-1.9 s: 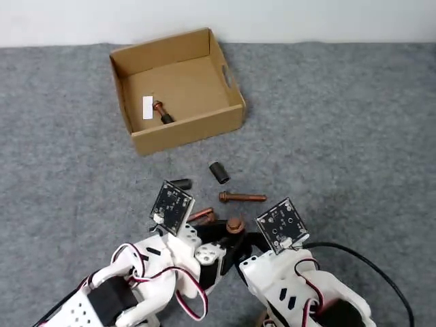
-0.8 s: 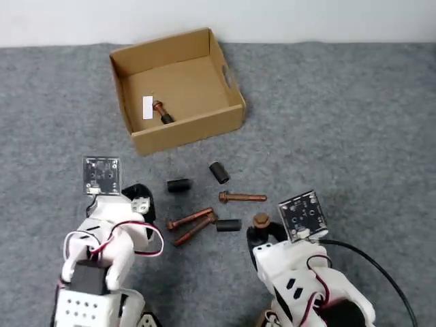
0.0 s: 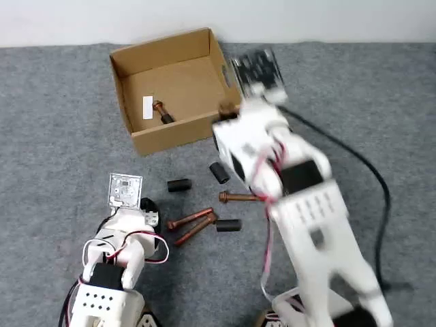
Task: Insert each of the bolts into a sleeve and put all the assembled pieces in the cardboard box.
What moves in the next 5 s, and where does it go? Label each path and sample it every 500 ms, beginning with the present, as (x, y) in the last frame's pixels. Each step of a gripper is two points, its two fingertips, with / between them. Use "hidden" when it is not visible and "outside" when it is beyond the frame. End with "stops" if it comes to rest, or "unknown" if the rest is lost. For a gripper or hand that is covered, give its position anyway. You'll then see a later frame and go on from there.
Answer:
copper bolt: (228, 114) (204, 72) hidden hidden hidden (216, 106) stops
black sleeve: (229, 120) hidden hidden hidden hidden hidden hidden hidden hidden (215, 112) (215, 112)
black sleeve: (219, 172) (219, 172) (219, 172) (219, 172) (219, 172) (219, 172) (219, 172) hidden hidden hidden (269, 212)
right gripper: (219, 123)/(237, 116) (198, 82)/(214, 77) (208, 110)/(223, 106) (210, 126)/(227, 121) (212, 142)/(231, 137) (211, 165)/(229, 160) (211, 176)/(227, 170) (219, 180)/(234, 175) (229, 187)/(245, 183) (245, 199)/(261, 197) (259, 218)/(277, 216)

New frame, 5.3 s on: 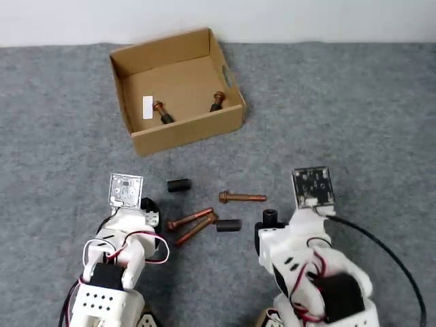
black sleeve: (270, 219) (274, 214) (284, 212) (296, 210) (296, 210) (296, 210) (296, 210) (285, 213) (257, 222) (240, 233) (230, 241)
copper bolt: (196, 229) (196, 229) (196, 229) (196, 229) (196, 229) (197, 229) (197, 230) (193, 225) (185, 210) (173, 194) (186, 198)
left gripper: (143, 201)/(149, 201) (144, 195)/(151, 195) (155, 192)/(163, 193) (179, 206)/(191, 213) (193, 215)/(209, 229) (198, 219)/(210, 230) (200, 219)/(208, 226) (194, 213)/(204, 218) (180, 199)/(193, 203) (159, 183)/(175, 187) (167, 187)/(184, 191)
right gripper: (259, 225)/(279, 223) (264, 219)/(283, 218) (273, 216)/(293, 216) (285, 213)/(305, 215) (285, 213)/(305, 215) (285, 213)/(305, 215) (285, 213)/(305, 215) (274, 217)/(293, 218) (248, 228)/(266, 224) (232, 241)/(249, 233) (222, 249)/(239, 240)

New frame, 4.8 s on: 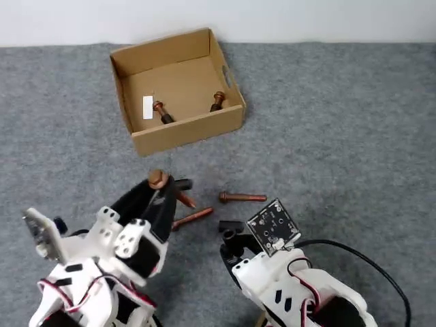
black sleeve: (231, 240) (228, 242) (228, 242) (228, 242) (228, 242) (228, 242) (228, 242) (238, 231) (249, 220) (232, 135) hidden
copper bolt: (173, 189) (205, 210) (213, 213) (217, 219) (217, 222) (223, 234) (226, 237) (237, 226) (247, 214) (230, 128) (202, 80)
left gripper: (152, 181)/(170, 183) (189, 198)/(206, 202) (198, 198)/(214, 205) (203, 206)/(219, 212) (204, 211)/(220, 217) (213, 224)/(238, 240) (206, 211)/(239, 242) (174, 207)/(195, 224) (142, 204)/(151, 207) (136, 205)/(142, 205) (136, 205)/(142, 205)
right gripper: (223, 249)/(240, 239) (221, 251)/(237, 240) (221, 251)/(237, 240) (221, 251)/(237, 240) (221, 251)/(237, 240) (221, 251)/(237, 240) (221, 251)/(237, 240) (230, 239)/(247, 231) (240, 227)/(258, 221) (222, 140)/(239, 134) (197, 91)/(213, 85)

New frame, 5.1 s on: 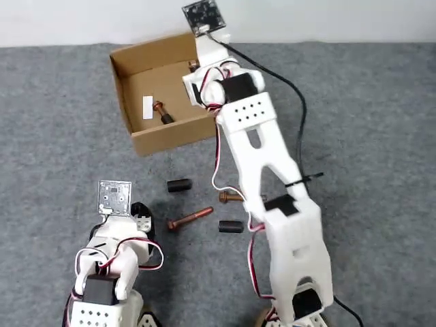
copper bolt: (197, 74) (193, 93) hidden hidden hidden hidden (198, 119) stops
right gripper: (192, 84)/(208, 78) (189, 103)/(205, 97) (192, 119)/(208, 112) (195, 130)/(212, 122) (198, 142)/(215, 133) (210, 180)/(223, 169) (222, 218)/(231, 206) (226, 233)/(235, 220) (234, 228)/(243, 216) (268, 214)/(281, 206) (295, 216)/(312, 218)

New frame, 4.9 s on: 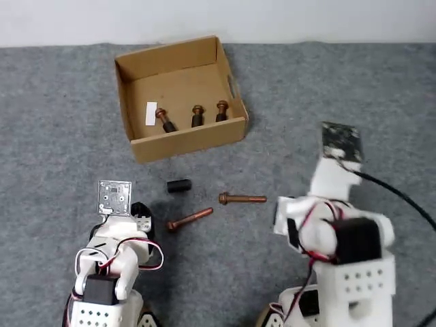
copper bolt: (190, 219) (190, 219) (190, 219) (190, 219) (190, 219) (190, 219) (189, 218) hidden (189, 214) (190, 202) (190, 198)
left gripper: (136, 205)/(142, 205) (134, 206)/(140, 206) (127, 199)/(134, 200) (163, 202)/(172, 204) (167, 216)/(180, 220) (171, 226)/(196, 236) (172, 211)/(197, 222) (174, 220)/(190, 227) (167, 227)/(175, 232) (171, 195)/(180, 198) (171, 192)/(180, 195)
right gripper: (292, 215)/(309, 216) (307, 221)/(327, 227) (309, 221)/(330, 228) (313, 221)/(332, 229) stops

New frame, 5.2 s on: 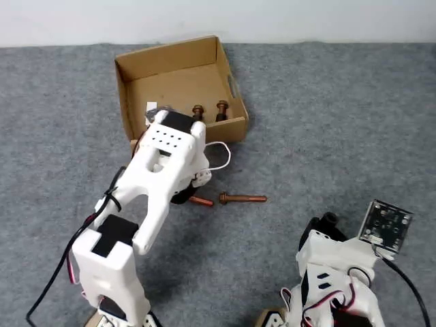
black sleeve: (328, 223) (328, 223) (328, 223) (328, 223) (315, 224) (283, 228) (252, 239) (231, 254) stops
copper bolt: (190, 198) (190, 198) (187, 198) (179, 203) (171, 203) (167, 192) (175, 190) (197, 204) (211, 220) (214, 224) (206, 217)
left gripper: (170, 198)/(178, 202) (171, 202)/(192, 197) (167, 202)/(178, 197) (161, 202)/(174, 194) (158, 197)/(170, 192) (153, 182)/(167, 181) (159, 177)/(176, 179) (182, 191)/(199, 193) (199, 208)/(215, 211) (202, 212)/(218, 215) (192, 204)/(208, 208)
right gripper: (315, 221)/(335, 230) (315, 221)/(335, 230) (315, 221)/(335, 230) (315, 221)/(335, 230) (303, 223)/(323, 231) (272, 230)/(292, 231) (242, 245)/(260, 239) (222, 262)/(240, 251) stops

